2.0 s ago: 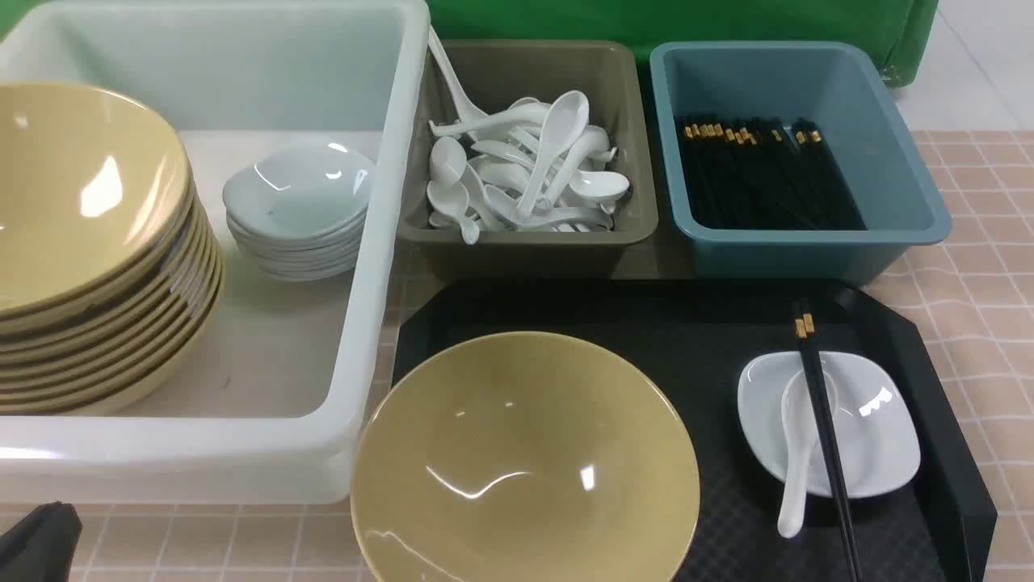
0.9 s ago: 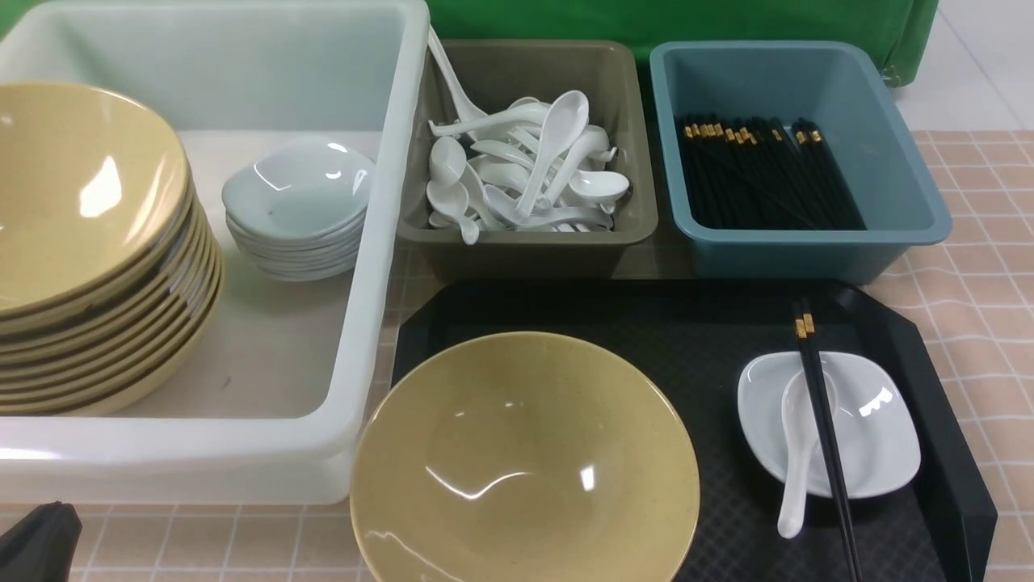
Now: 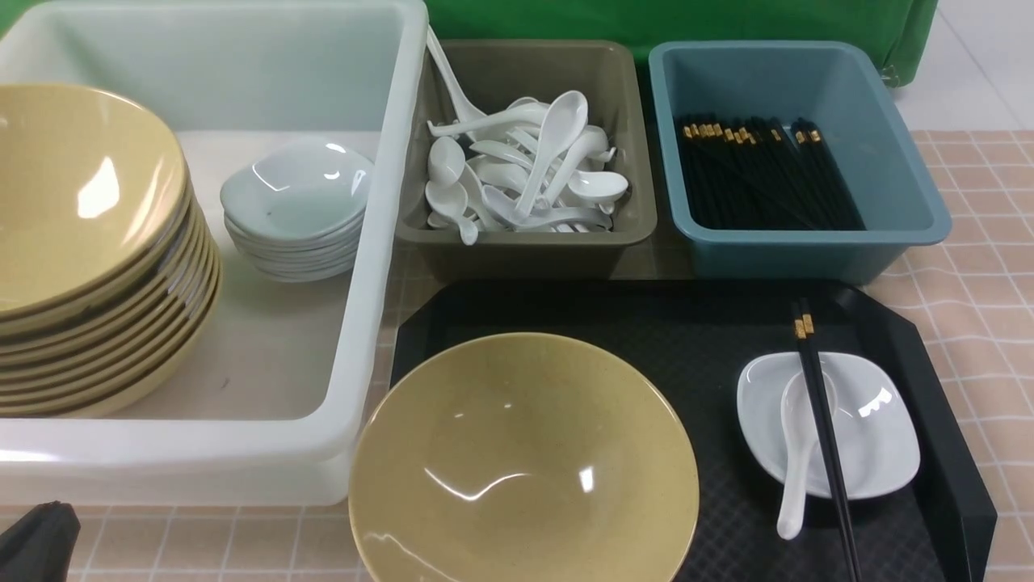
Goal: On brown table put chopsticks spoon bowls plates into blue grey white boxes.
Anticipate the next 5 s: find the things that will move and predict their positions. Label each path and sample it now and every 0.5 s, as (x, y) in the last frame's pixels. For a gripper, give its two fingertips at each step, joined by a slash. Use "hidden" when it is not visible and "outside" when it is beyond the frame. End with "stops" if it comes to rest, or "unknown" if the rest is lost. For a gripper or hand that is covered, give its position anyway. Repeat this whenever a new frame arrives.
black chopsticks: (827, 440) (827, 440) (827, 440) (827, 440) (827, 440) (827, 440) (827, 440) (830, 440) (851, 442) (864, 268) (814, 180)
robot's left gripper: (65, 520)/(65, 520) (82, 466)/(82, 466) (78, 459)/(78, 459) (44, 324)/(44, 324) (301, 312)/(301, 312) (472, 308)/(473, 308) (473, 315)/(473, 316) (473, 315)/(473, 315) (472, 315)/(472, 315) (506, 256)/(506, 256) (613, 84)/(613, 84)
robot's right gripper: outside outside outside outside (950, 380)/(954, 376) (841, 392)/(886, 374) (799, 414)/(857, 395) (796, 422)/(844, 406) (812, 428)/(831, 422) (823, 258)/(843, 250) outside

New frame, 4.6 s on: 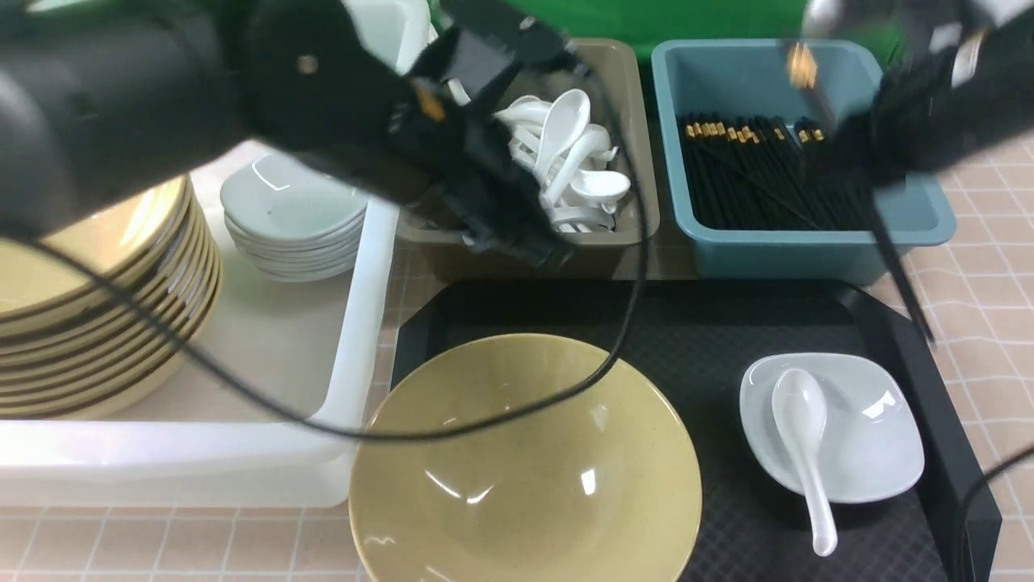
black chopsticks: (863, 191) (802, 177) (753, 168) (755, 178) stops
white soup spoon: (806, 458) (806, 458) (806, 458) (806, 458) (806, 459) (810, 465) (827, 448) (745, 208) (655, 91) (595, 135) (569, 151)
robot's left gripper: (547, 215)/(547, 215) (606, 89)/(606, 89) (444, 139)/(444, 139) (363, 237)/(363, 237) (422, 214)/(422, 214) (434, 242)/(434, 242) (434, 244)/(435, 244) (383, 48)/(383, 49) (348, 79)/(348, 79) (423, 203)/(424, 203) (487, 299)/(516, 333)
robot's right gripper: (826, 160)/(847, 154) (811, 9)/(830, 8) (789, 116)/(848, 109) (762, 235)/(819, 205) (807, 447)/(874, 424) (774, 466)/(837, 447) (791, 468)/(823, 456) (720, 169)/(753, 154) (578, 66)/(608, 60) (588, 86)/(644, 55) (717, 125)/(753, 98)

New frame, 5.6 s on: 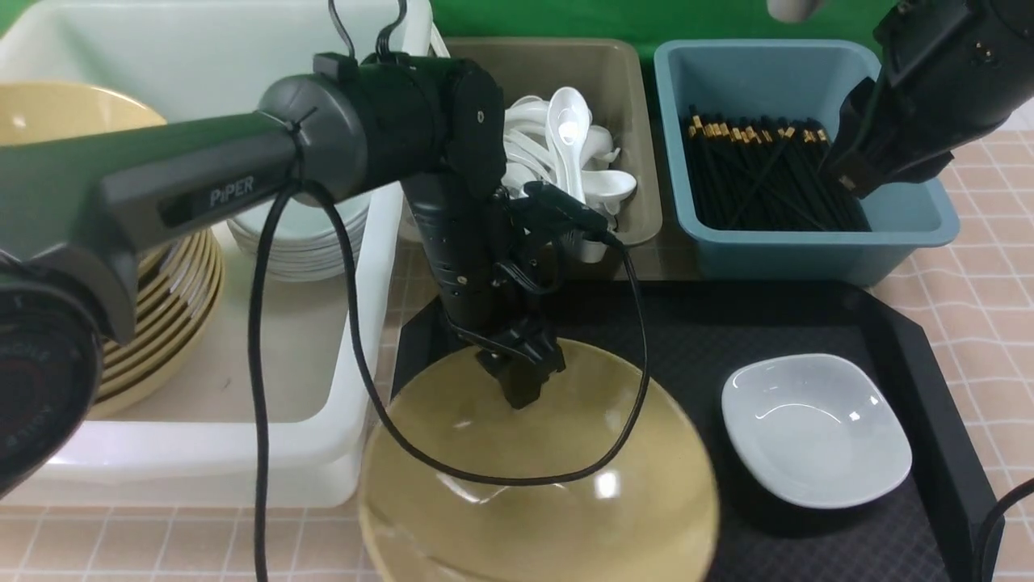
large tan bowl: (540, 475) (565, 344) (132, 97) (79, 146) (36, 184) stops
small white dish: (816, 430) (816, 430) (816, 430) (816, 430) (816, 430) (816, 430) (813, 429) (811, 428) (780, 367) (727, 264) (514, 86)
robot's left gripper: (512, 381)/(527, 398) (476, 253)/(477, 253) outside outside outside outside (561, 216)/(574, 226) (692, 354)/(739, 390) (730, 389)/(782, 410) (742, 331)/(742, 331) outside
robot's right gripper: (830, 184)/(855, 160) (806, 114)/(831, 90) (557, 113)/(559, 105) (552, 103)/(555, 95) (575, 89)/(578, 82) (686, 32)/(691, 26) (902, 243)/(908, 239) outside outside outside (794, 199)/(799, 193)

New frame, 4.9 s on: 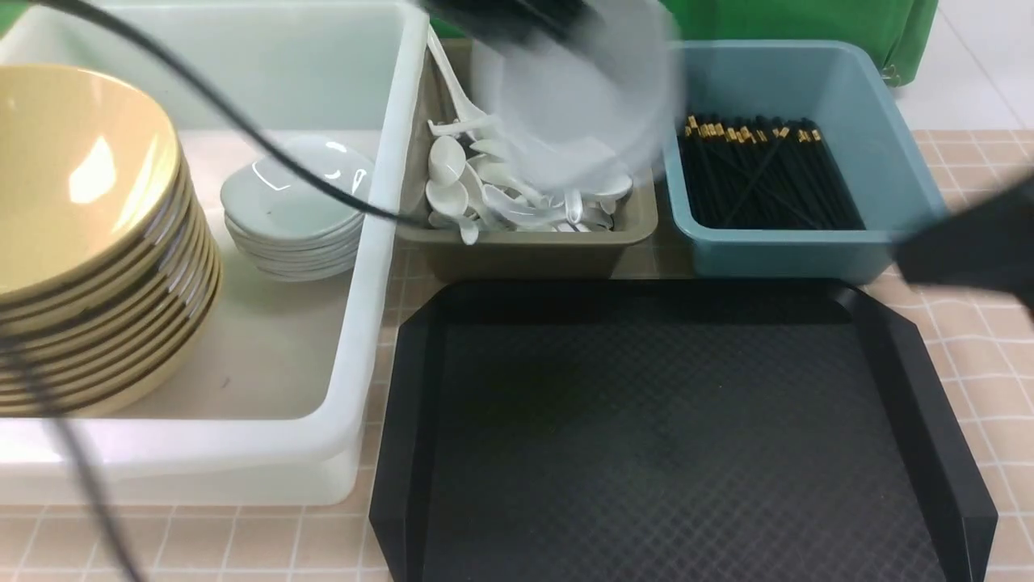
small white dish: (575, 87) (344, 81) (287, 135) (290, 173) (299, 184) stops
robot's left gripper: (512, 17)/(513, 18) (214, 15)/(214, 16) (252, 104)/(268, 106) (200, 32)/(273, 46) outside outside outside stops
robot's right gripper: (900, 262)/(906, 256) (495, 147)/(500, 139) (510, 158)/(514, 150) (540, 178)/(545, 168) (699, 196)/(706, 182) (926, 284)/(937, 264) (1000, 238)/(1016, 214) (998, 239)/(1016, 212) outside outside outside

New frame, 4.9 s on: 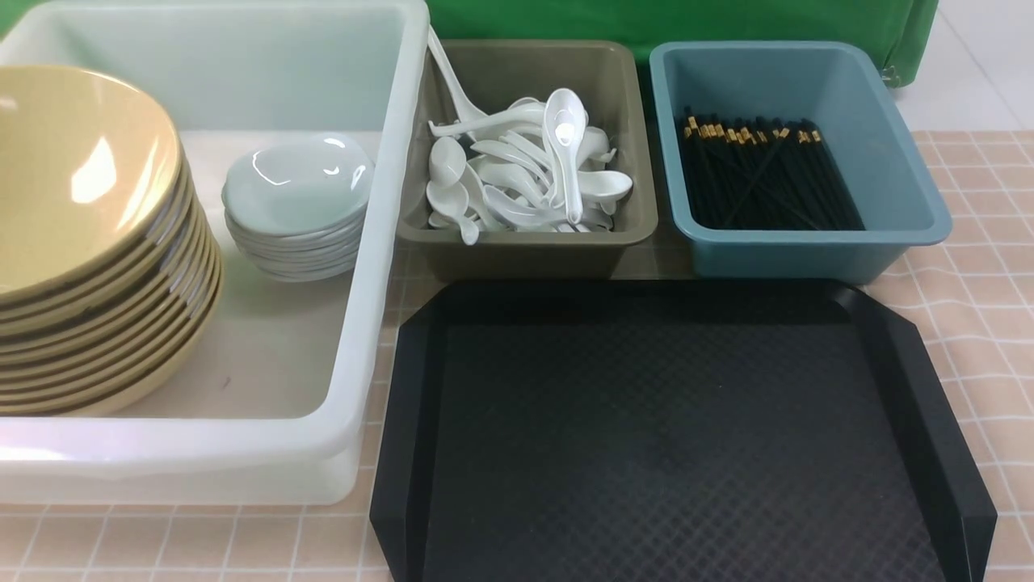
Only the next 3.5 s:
robot's left gripper: outside outside outside outside outside (65, 520)/(65, 520) (62, 520)/(63, 520) (56, 521)/(57, 521)

